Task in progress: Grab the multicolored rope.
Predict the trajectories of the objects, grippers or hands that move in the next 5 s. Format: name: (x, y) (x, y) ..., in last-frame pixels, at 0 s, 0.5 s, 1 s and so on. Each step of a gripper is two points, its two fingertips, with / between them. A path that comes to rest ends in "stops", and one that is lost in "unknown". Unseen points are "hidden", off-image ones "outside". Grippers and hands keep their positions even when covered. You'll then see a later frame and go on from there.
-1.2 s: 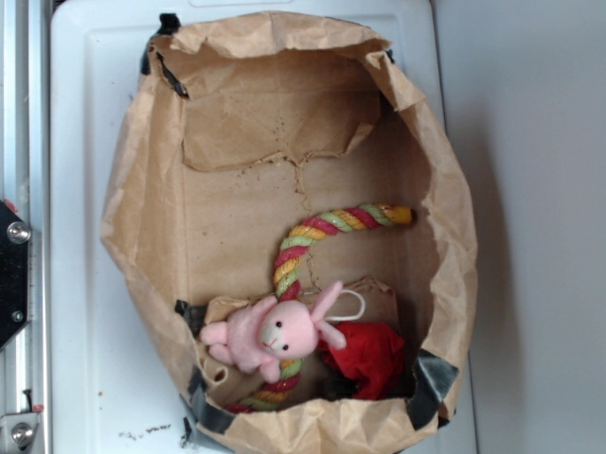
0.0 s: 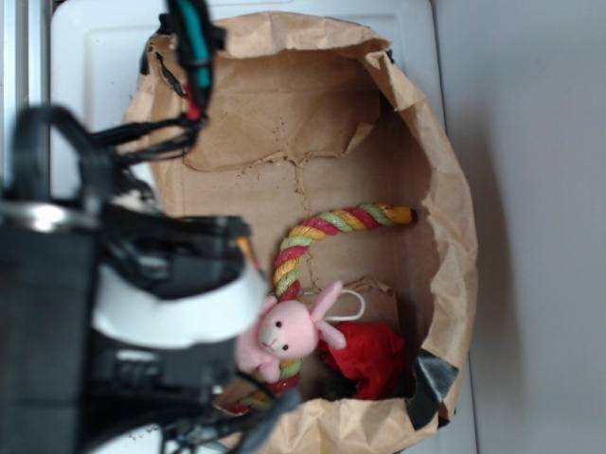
black robot gripper: (142, 279)/(142, 350) (249, 264)/(249, 335) (315, 227)/(315, 298) (354, 191)/(354, 261) (360, 199)/(360, 267) (333, 206)/(333, 271) (318, 208)/(318, 272) (321, 204)/(320, 268) (324, 199)/(320, 261) (324, 202)/(320, 264) (327, 202)/(324, 265)

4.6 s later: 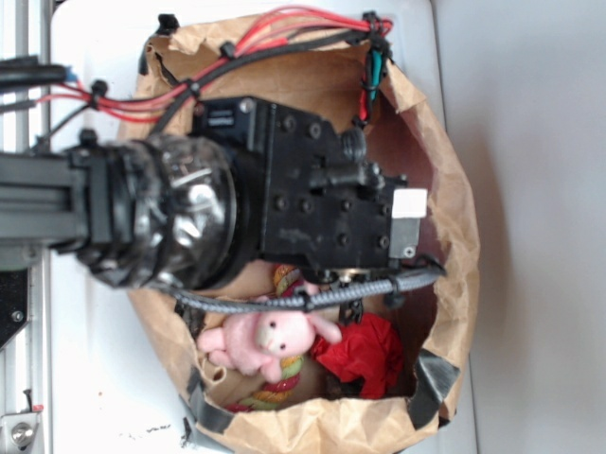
black robot gripper: (324, 202)/(320, 265) (327, 202)/(325, 265) (331, 199)/(330, 262) (337, 196)/(335, 259) (342, 197)/(340, 258) (347, 199)/(345, 255) (350, 202)/(345, 241) (359, 209)/(353, 235) (364, 212)/(356, 237) stops

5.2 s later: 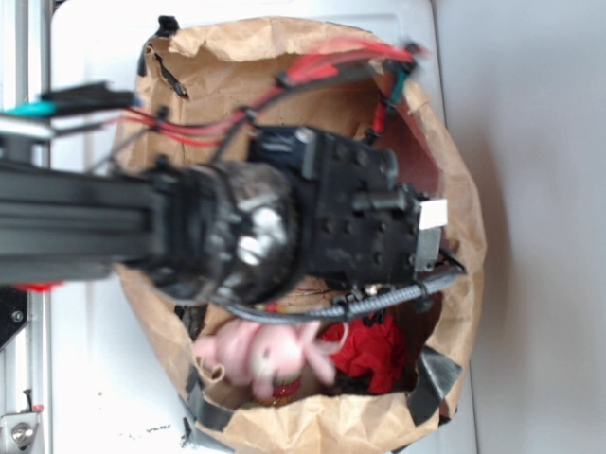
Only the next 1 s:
multicolored twisted rope: (295, 288) (281, 277) (269, 268)
pink plush bunny: (264, 353) (254, 376) (241, 380)
black robot gripper: (346, 222)/(342, 247) (320, 216)/(319, 241) (305, 204)/(307, 231)

